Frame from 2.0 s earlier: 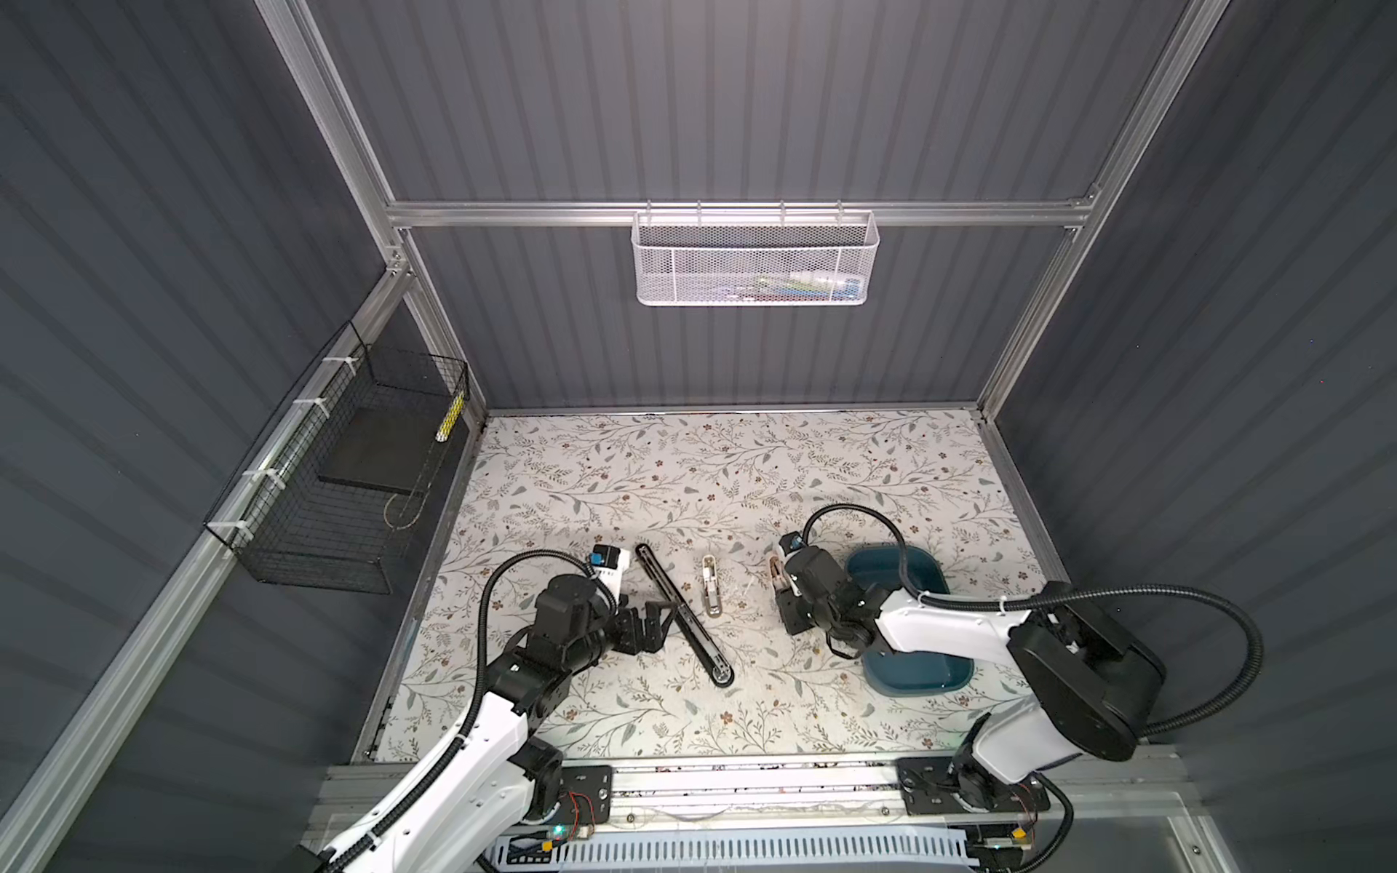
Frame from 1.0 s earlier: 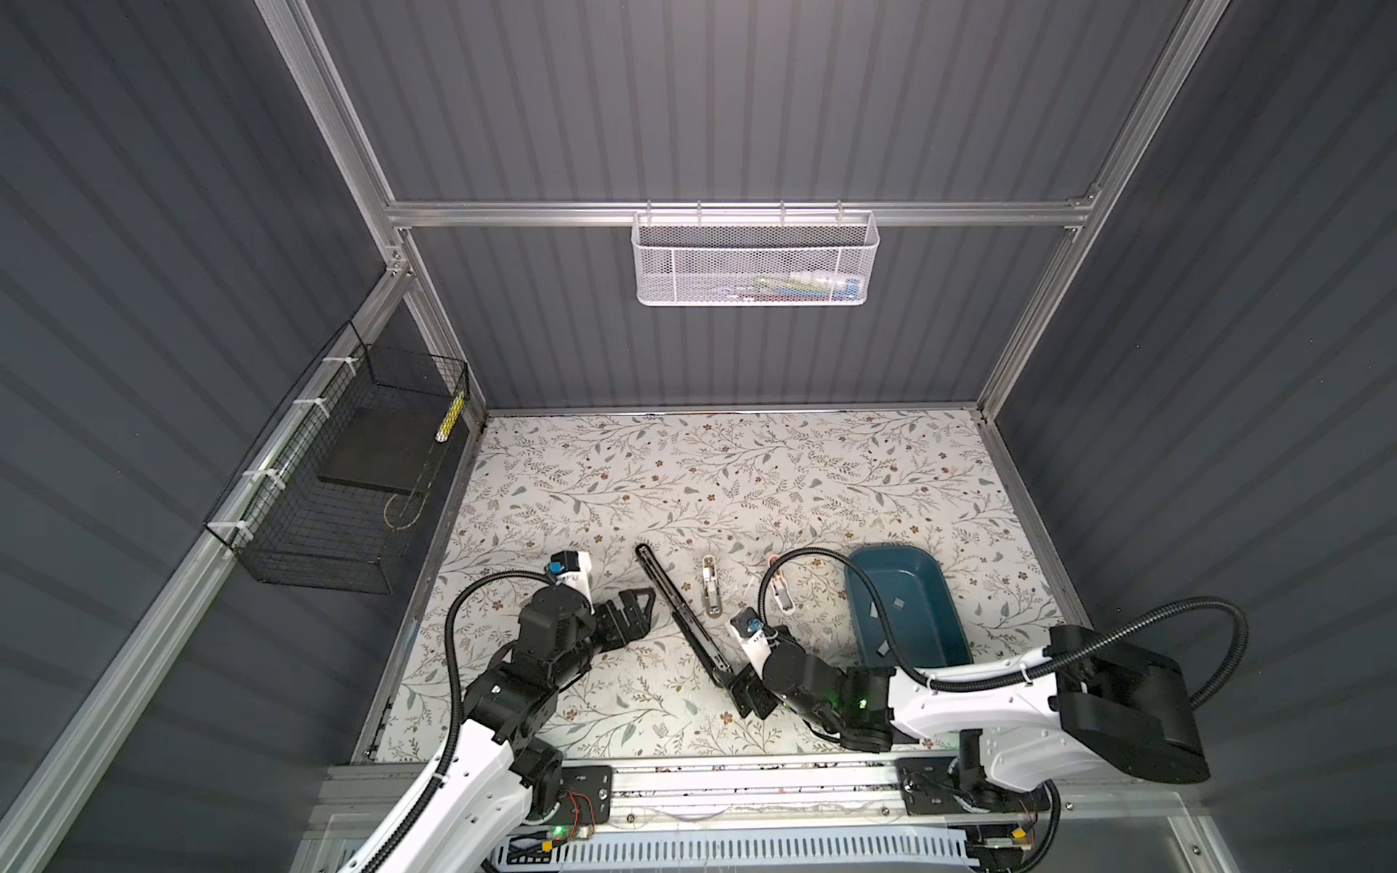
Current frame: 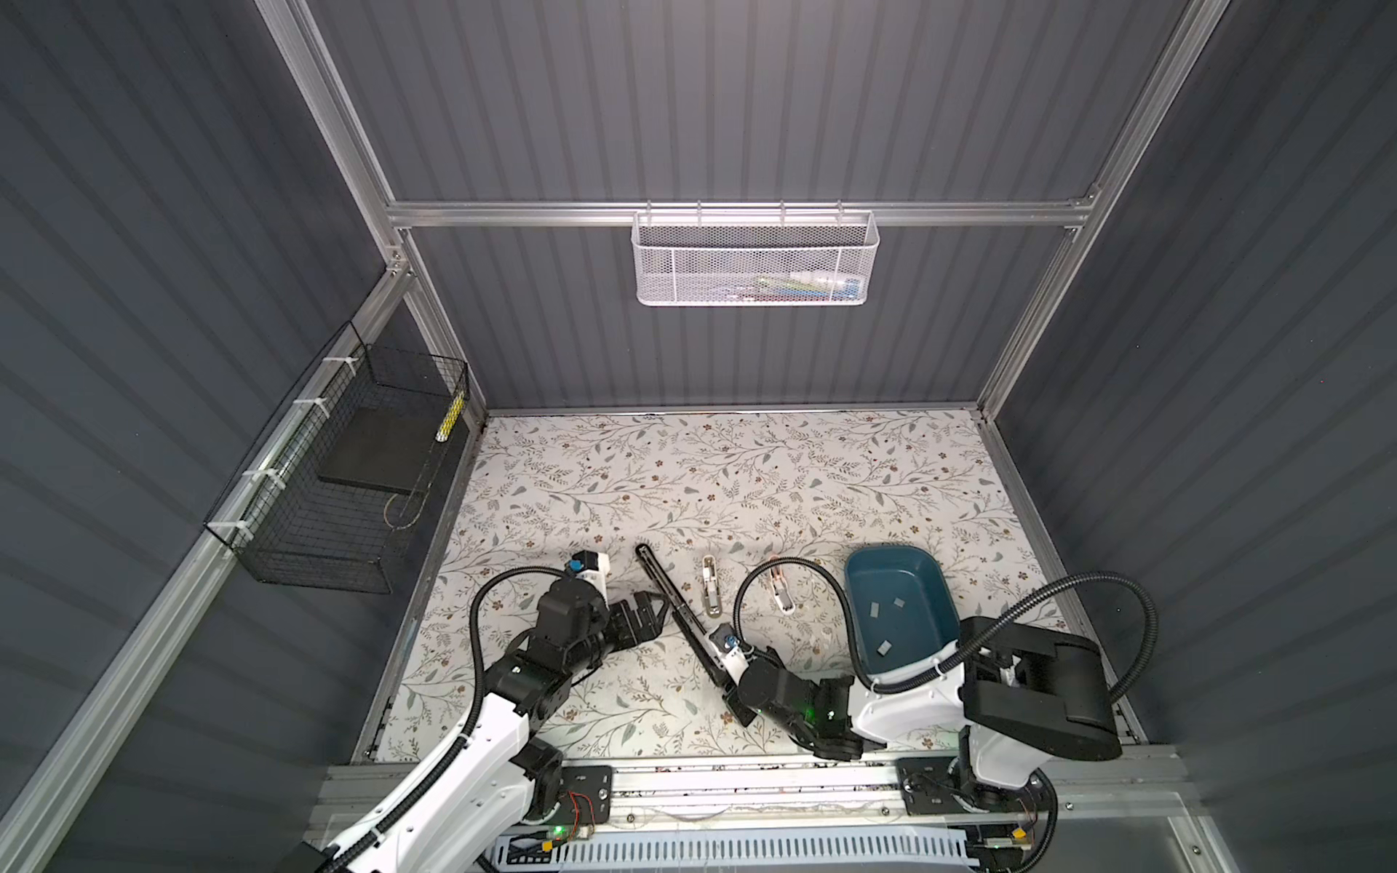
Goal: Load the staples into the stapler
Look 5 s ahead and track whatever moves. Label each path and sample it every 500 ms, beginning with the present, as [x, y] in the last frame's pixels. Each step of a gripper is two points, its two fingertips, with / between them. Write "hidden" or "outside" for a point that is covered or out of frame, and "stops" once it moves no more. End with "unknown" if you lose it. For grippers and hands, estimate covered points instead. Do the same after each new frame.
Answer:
black stapler: [685, 620] [672, 631] [672, 642] [684, 651] [696, 660] [706, 673] [713, 683] [717, 686] [719, 688] [712, 677] [714, 658]
robot's left gripper: [625, 613]/[668, 600] [633, 629]/[673, 610] [633, 606]/[672, 586] [647, 582]/[682, 573] [661, 583]/[687, 587] [675, 602]/[707, 621] [688, 615]/[727, 655] [658, 601]/[705, 629] [647, 618]/[696, 636] stops
robot's right gripper: [712, 668]/[725, 654] [704, 664]/[709, 658] [702, 679]/[707, 673] [708, 672]/[714, 666] [710, 676]/[716, 670] [708, 685]/[713, 678] [707, 686]/[711, 680] [703, 696]/[717, 678] [709, 684]/[721, 668] [701, 677]/[703, 675] [721, 696]/[727, 690]

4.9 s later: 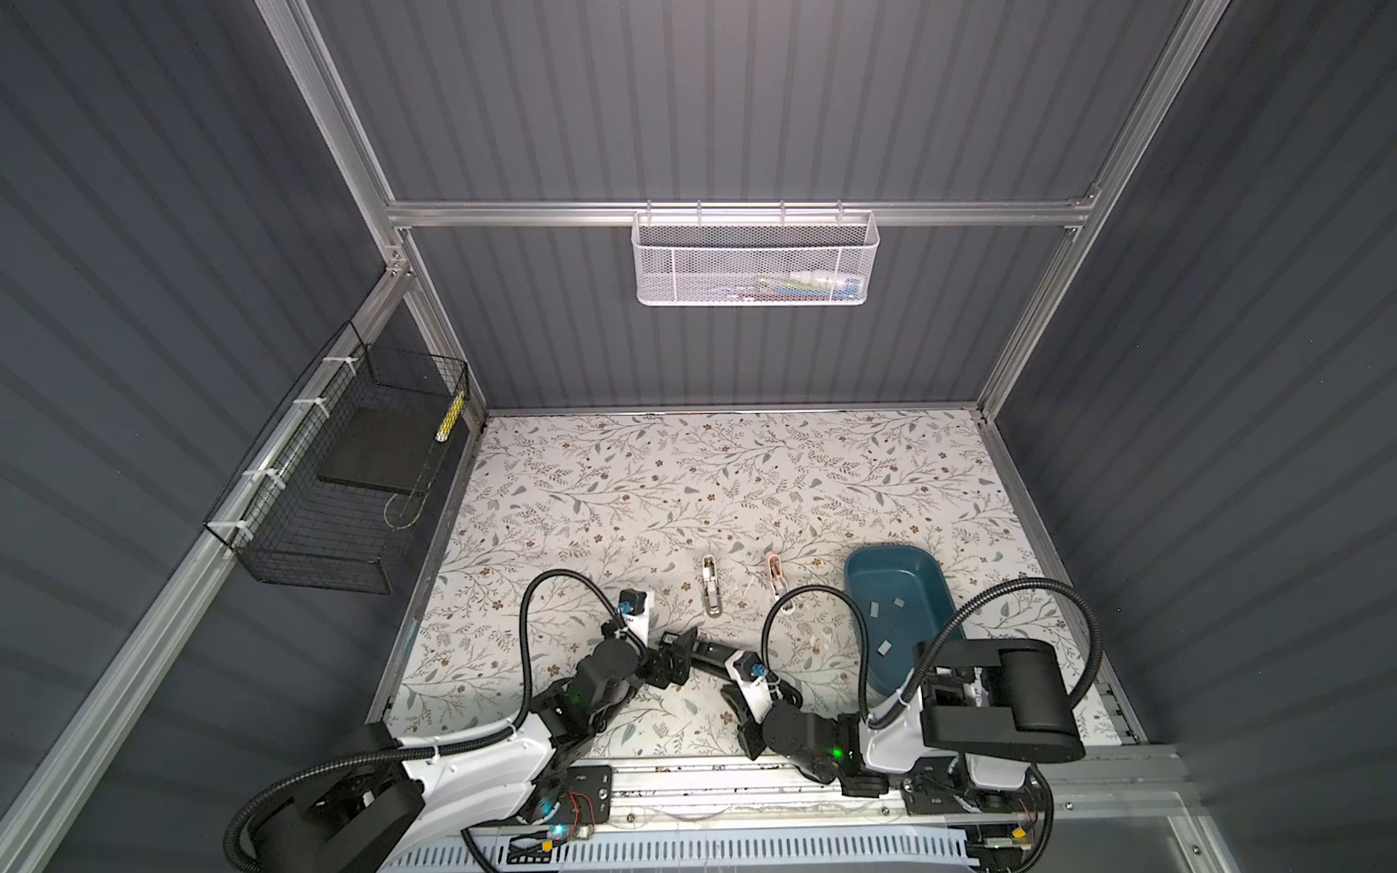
black stapler: [716, 659] [705, 655] [701, 658] [692, 671] stops
robot's left gripper: [646, 616]/[695, 631] [641, 580]/[695, 591] [647, 554]/[696, 554] [649, 554]/[697, 554] [645, 549]/[692, 546] [652, 547]/[695, 545] [680, 566]/[712, 565] [708, 587]/[732, 593] [700, 596]/[729, 607] [703, 582]/[732, 594] [683, 570]/[704, 575]
robot's right gripper: [721, 693]/[723, 691] [723, 658]/[740, 643] [738, 632]/[752, 625] [713, 668]/[736, 654] [706, 633]/[731, 619] [706, 612]/[719, 605] [710, 623]/[720, 615] stops

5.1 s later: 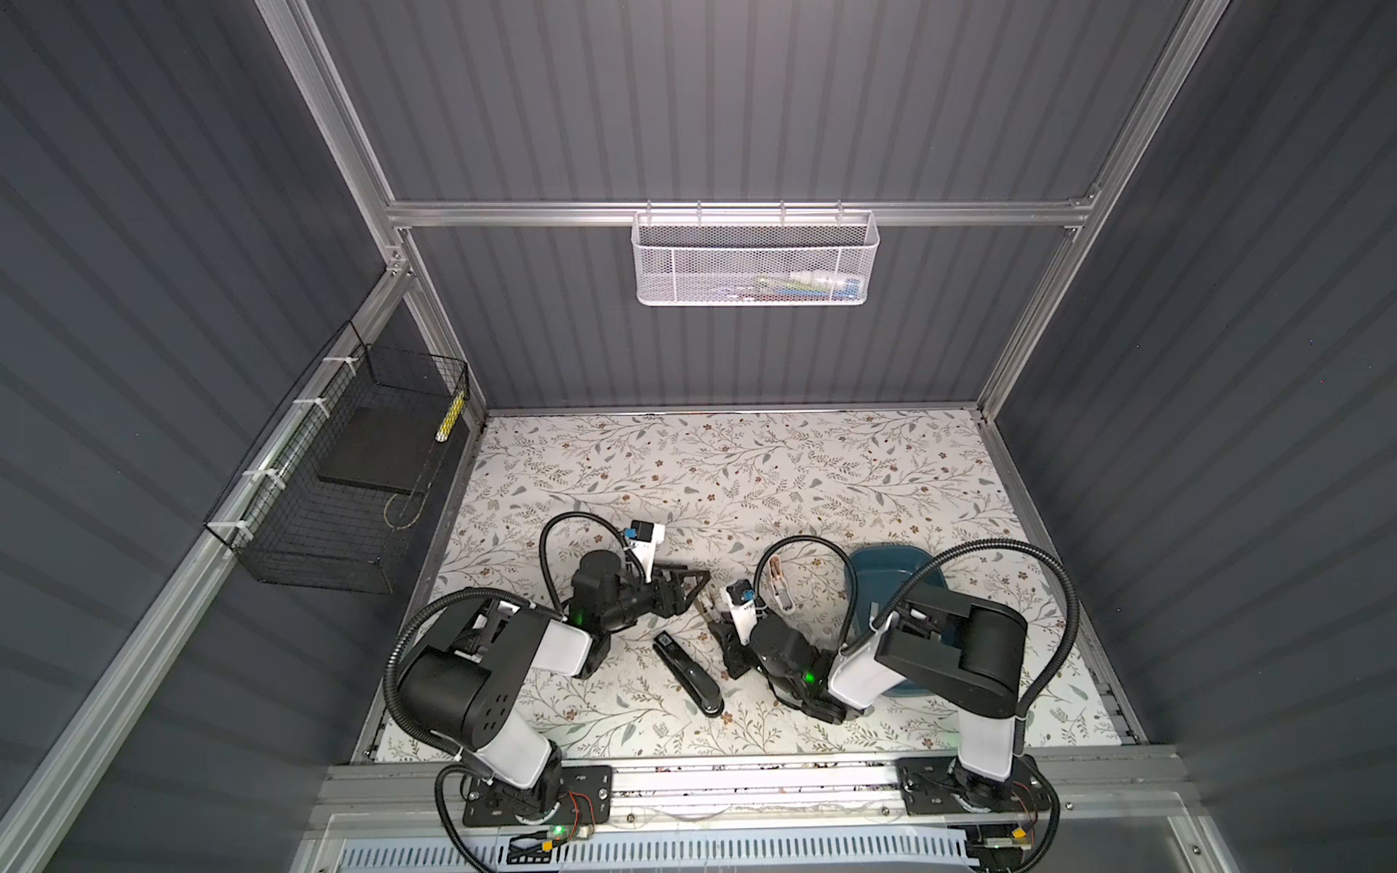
robot's left gripper: [687, 568]/[708, 574] [706, 576]/[723, 584] [710, 601]/[724, 609] [707, 579]/[723, 586] [681, 571]/[703, 574] [687, 590]/[710, 594] [686, 591]/[709, 596] [688, 561]/[718, 567] [701, 540]/[733, 548] [705, 543]/[739, 552] [712, 556]/[744, 563]
robot's right gripper: [709, 626]/[719, 620] [708, 626]/[718, 620] [711, 628]/[722, 621] [728, 628]/[741, 618] [716, 607]/[728, 600] [711, 608]/[719, 605] [711, 610]/[723, 606] [735, 585]/[762, 576] [785, 605]/[825, 596] [779, 614]/[812, 606] [766, 608]/[788, 601]

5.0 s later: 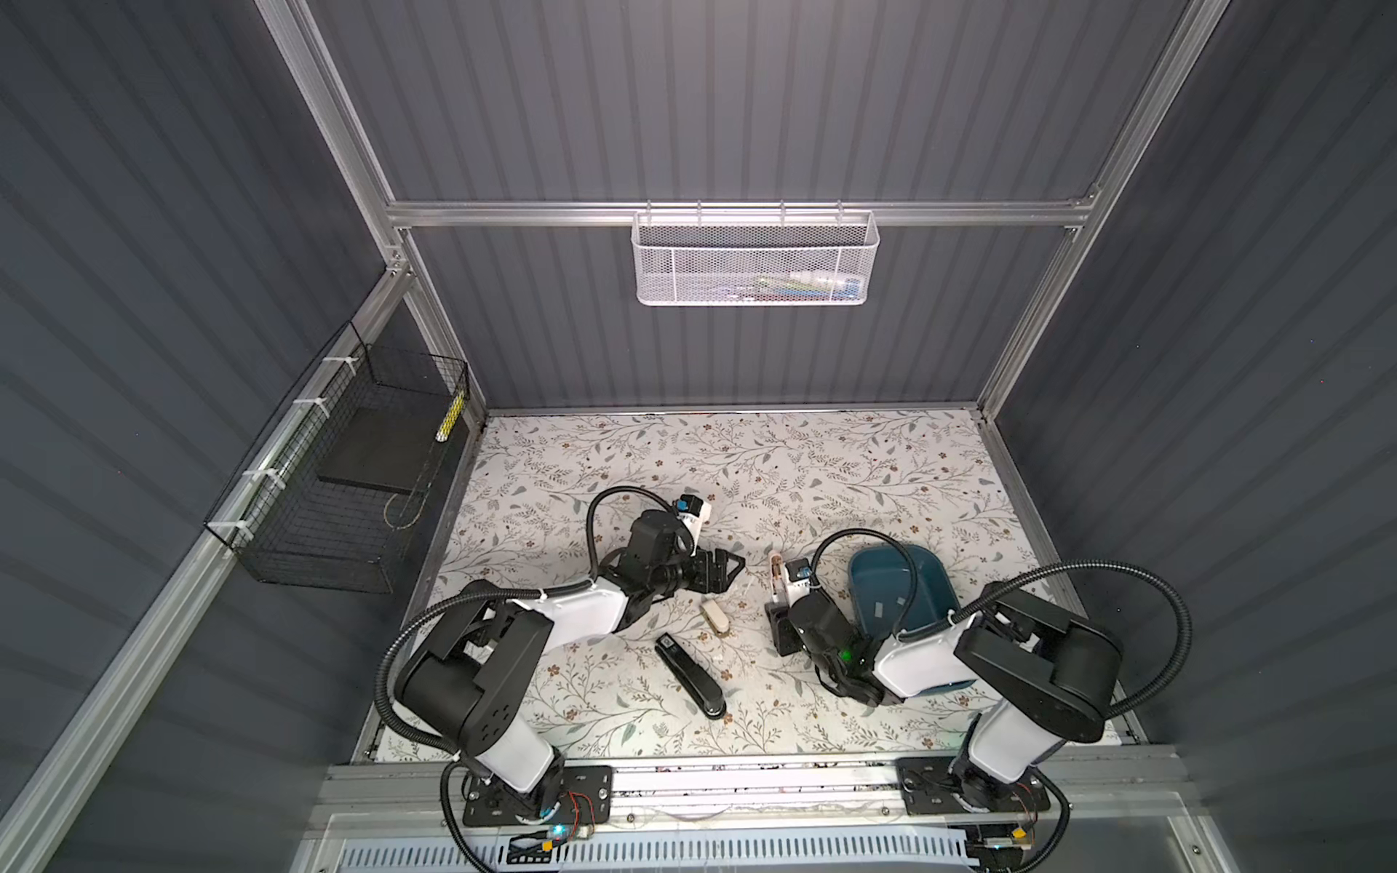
robot's left gripper: [713, 557]/[745, 563] [718, 551]/[749, 557] [706, 542]/[738, 543] [713, 546]/[739, 546] [709, 531]/[738, 532] [703, 537]/[733, 538] [696, 536]/[727, 538] [696, 536]/[728, 538] [697, 536]/[729, 539] [696, 540]/[729, 542] [711, 556]/[739, 558]
robot's right gripper: [766, 608]/[788, 601] [770, 612]/[785, 607] [756, 628]/[765, 623] [755, 634]/[761, 630] [765, 637]/[788, 623] [749, 602]/[788, 595] [755, 601]/[776, 598] [758, 617]/[774, 611] [753, 613]/[782, 605] [764, 604]/[778, 601] [757, 619]/[769, 614]

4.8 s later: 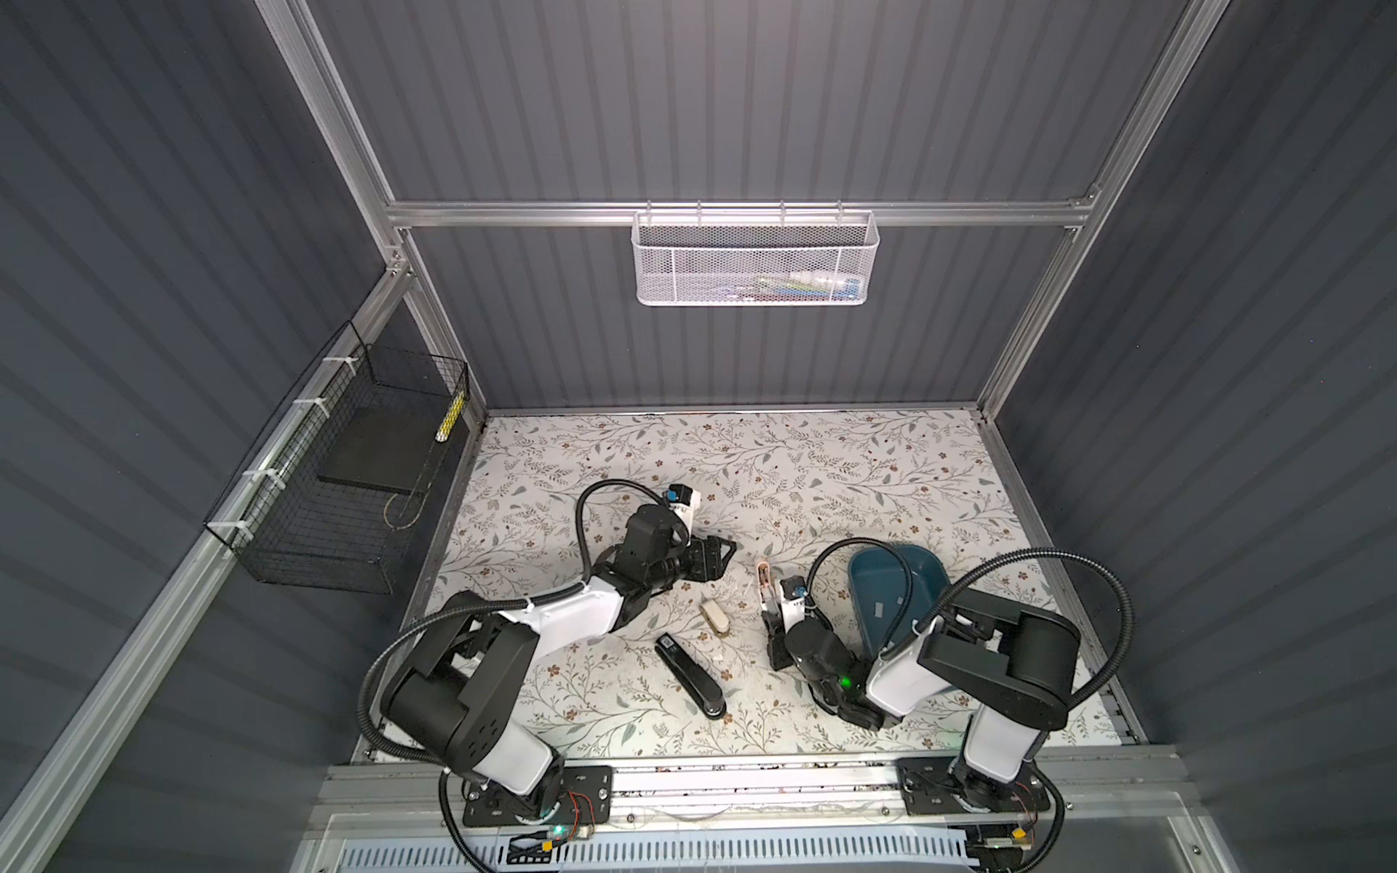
small pink stapler: [768, 589] [767, 593] [766, 596] [764, 600] [764, 603] [763, 606] [760, 609] stops
robot's left gripper: [705, 543]/[735, 546] [738, 559]/[761, 563] [766, 591]/[781, 598] [767, 595]/[779, 601] [768, 596]/[774, 599] [765, 599]/[771, 601] [757, 596]/[767, 601] [748, 527]/[770, 536] [714, 570]/[731, 575] [730, 596]/[744, 602] [737, 604]/[749, 610]
robot's right gripper: [763, 615]/[775, 611] [752, 621]/[763, 615] [752, 621]/[763, 615] [766, 635]/[783, 626] [776, 619]/[786, 614] [764, 615]/[769, 613] [762, 613]/[776, 608] [804, 549]/[832, 546] [760, 606]/[776, 601] [750, 609]/[760, 607] [752, 604]/[757, 604]

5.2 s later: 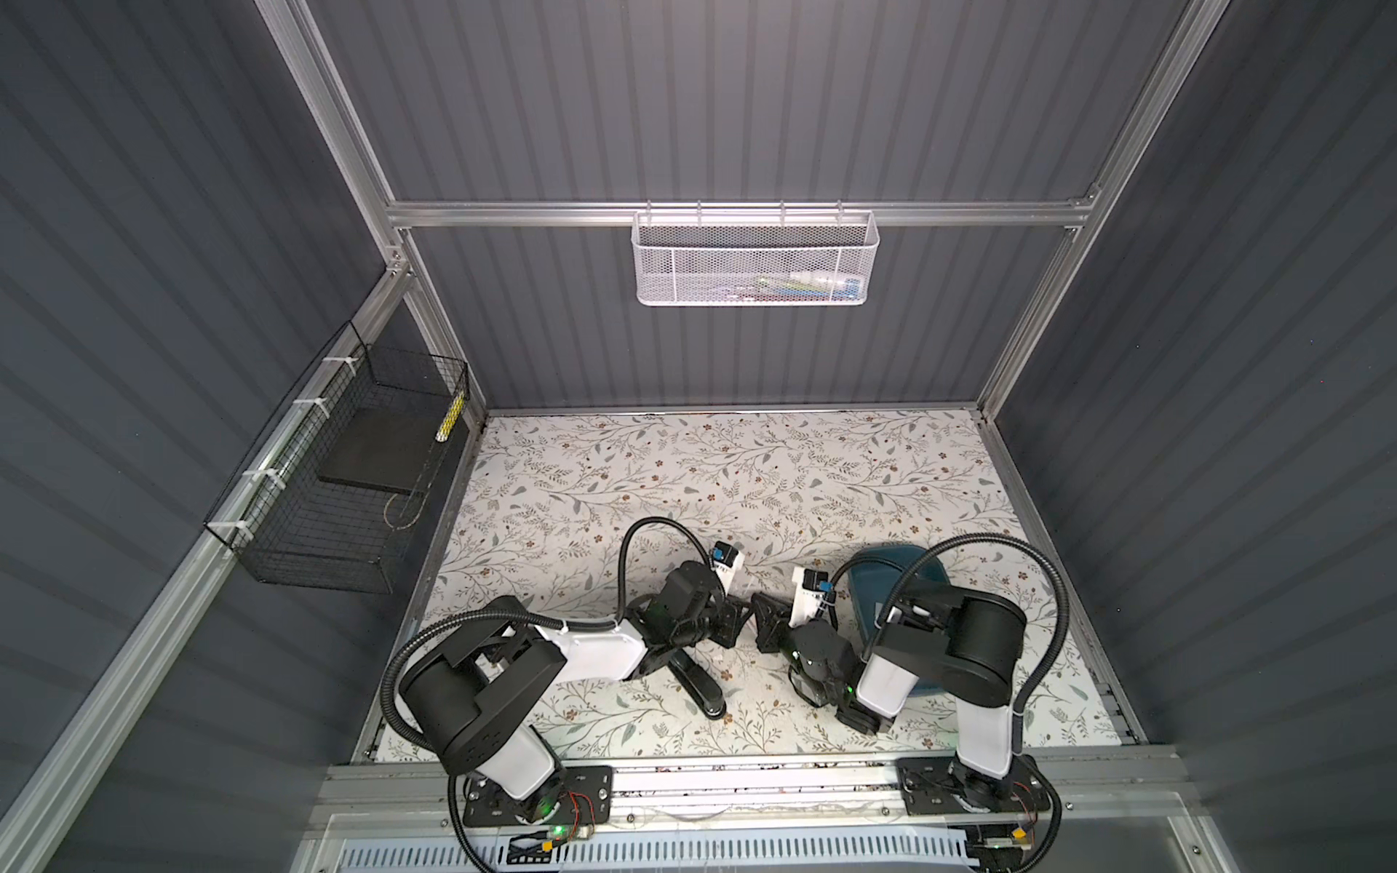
robot's left gripper: [742, 604]/[755, 610] [750, 595]/[759, 599] [749, 592]/[759, 596] [753, 592]/[763, 596] [750, 592]/[758, 595] [758, 594]/[765, 597] [754, 570]/[764, 573] [712, 552]/[724, 555] [688, 573]/[701, 575] [690, 582]/[701, 584] [692, 584]/[704, 586]
robot's right gripper: [753, 603]/[758, 603] [760, 591]/[760, 592] [761, 589]/[765, 590] [764, 594]/[773, 595] [779, 587]/[782, 588] [773, 624]/[780, 625] [803, 630]/[832, 628] [762, 603]/[778, 600] [736, 608]/[744, 605] [725, 609]/[731, 607] [721, 608]/[724, 608]

